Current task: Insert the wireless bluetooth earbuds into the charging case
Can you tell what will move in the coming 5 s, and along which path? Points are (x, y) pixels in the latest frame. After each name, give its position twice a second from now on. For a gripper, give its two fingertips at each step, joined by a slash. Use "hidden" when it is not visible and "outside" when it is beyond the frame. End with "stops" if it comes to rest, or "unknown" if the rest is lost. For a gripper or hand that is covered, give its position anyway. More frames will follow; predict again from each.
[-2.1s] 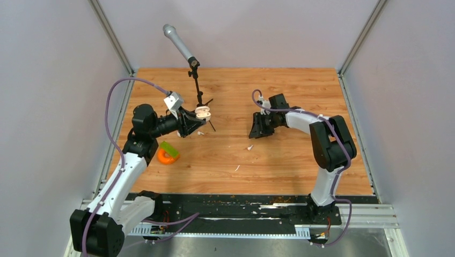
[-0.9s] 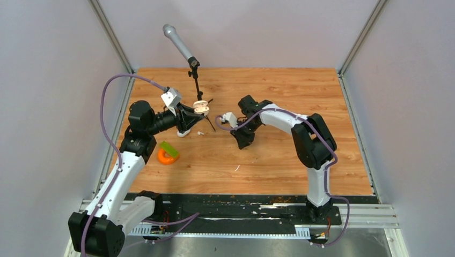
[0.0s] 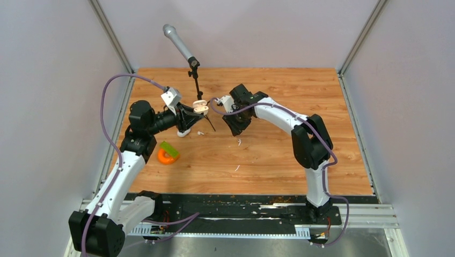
open cream charging case: (200, 107) (200, 108) (200, 108) (201, 106) (203, 105) (205, 104) (206, 103) (206, 102) stops
white earbud A: (240, 142) (240, 142) (240, 143) (240, 129) (241, 114) (237, 99) (220, 96) (205, 95) stops
robot's left gripper: (201, 112)/(203, 115) (200, 113)/(202, 116) (200, 113)/(202, 116) (200, 113)/(202, 116) (200, 113)/(203, 116) (206, 110)/(208, 112) (210, 106)/(212, 110) stops
robot's right gripper: (234, 135)/(238, 131) (238, 140)/(242, 137) (238, 143)/(241, 141) (238, 142)/(241, 141) (242, 125)/(244, 123) (235, 101)/(236, 97) (212, 97)/(213, 93) (204, 98)/(206, 93) (203, 100)/(204, 95) stops

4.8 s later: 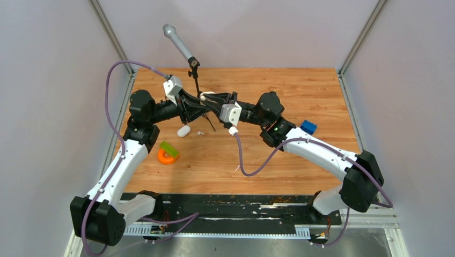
white earbud A: (203, 97) (203, 98) (203, 102) (203, 104) stops
robot's right gripper: (202, 100)/(202, 96) (201, 102)/(203, 96) (201, 104)/(202, 96) (203, 91)/(205, 84) (216, 101)/(217, 97) (213, 106)/(215, 100) (212, 109)/(213, 102) (215, 107)/(217, 99) (212, 108)/(214, 100) stops

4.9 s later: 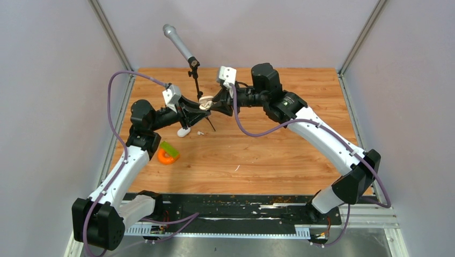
open cream charging case: (206, 103) (206, 104) (206, 104) (206, 103) (205, 102) (205, 102) (205, 102) (205, 104) (207, 109) (210, 113) (210, 112)
white earbud A: (203, 107) (203, 107) (203, 107) (203, 106) (202, 105) (202, 105) (202, 106) (202, 108) (203, 109) hidden (208, 114)
robot's left gripper: (209, 108)/(210, 112) (209, 109)/(210, 112) (209, 109)/(210, 112) (208, 108)/(210, 111) (207, 106)/(209, 109) (207, 106)/(209, 109) (207, 107)/(209, 110) (207, 108)/(209, 111) (209, 115)/(210, 118) (211, 120)/(212, 124) (213, 119)/(214, 123)

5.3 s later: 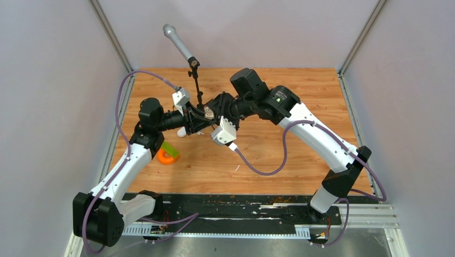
open cream charging case: (210, 112) (210, 112) (210, 112) (210, 113) (210, 113) (210, 111) (210, 109) (207, 109) (201, 99) (199, 95) (199, 95)
white earbud A: (208, 114) (208, 114) (208, 114) hidden hidden hidden (207, 111) (204, 111) (197, 102) (195, 98) (195, 98)
robot's left gripper: (213, 118)/(215, 122) (213, 118)/(215, 121) (213, 117)/(215, 121) (213, 117)/(215, 120) (213, 117)/(215, 121) (213, 117)/(215, 120) (211, 114)/(213, 117) (209, 116)/(210, 119) (202, 104)/(204, 109) (200, 99)/(202, 103) (200, 99)/(202, 104)
robot's right gripper: (211, 109)/(208, 107) (212, 112)/(208, 110) (211, 112)/(208, 110) (211, 113)/(208, 111) (212, 114)/(205, 110) (213, 109)/(204, 104) (227, 94)/(221, 86) (241, 93)/(242, 83) (225, 114)/(226, 111) (202, 131)/(201, 127) (200, 133)/(198, 128)

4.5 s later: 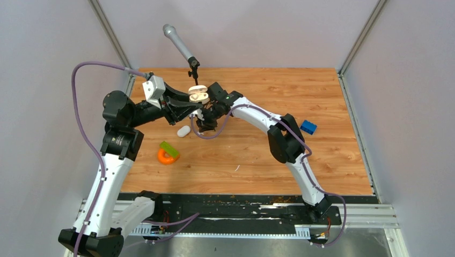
white earbud B: (200, 133) hidden hidden hidden hidden hidden (229, 146) stops
robot's right gripper: (201, 131)/(200, 127) (200, 134)/(198, 128) (199, 137)/(198, 132) (201, 138)/(200, 134) (200, 138)/(201, 135) (208, 140)/(210, 137) (227, 146)/(229, 143) (225, 142)/(228, 138) (226, 149)/(229, 144) stops

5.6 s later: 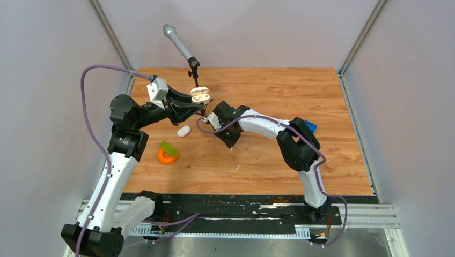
open cream charging case: (200, 95) (201, 90) (202, 91) (202, 96) (201, 100) (201, 101) (201, 102) (202, 104) stops
white earbud A: (197, 98) (197, 94) (198, 94) (198, 99) (198, 103) (197, 104) (197, 105) (198, 107) stops
white earbud B: (231, 148) (235, 136) hidden hidden hidden hidden hidden (237, 124) (252, 140) (263, 156) hidden
robot's left gripper: (202, 100)/(204, 104) (203, 94)/(205, 98) (203, 97)/(205, 101) (203, 101)/(205, 105) (201, 105)/(203, 109) (201, 107)/(203, 111) (201, 107)/(203, 110) (202, 109)/(204, 113) stops
robot's right gripper: (230, 146)/(231, 144) (237, 128)/(238, 126) (239, 133)/(239, 132) (239, 112)/(241, 110) (229, 107)/(234, 106) (229, 107)/(233, 105) (228, 109)/(231, 108) (238, 124)/(240, 123) (260, 148)/(261, 146) (264, 156)/(266, 154) (262, 160)/(264, 154)

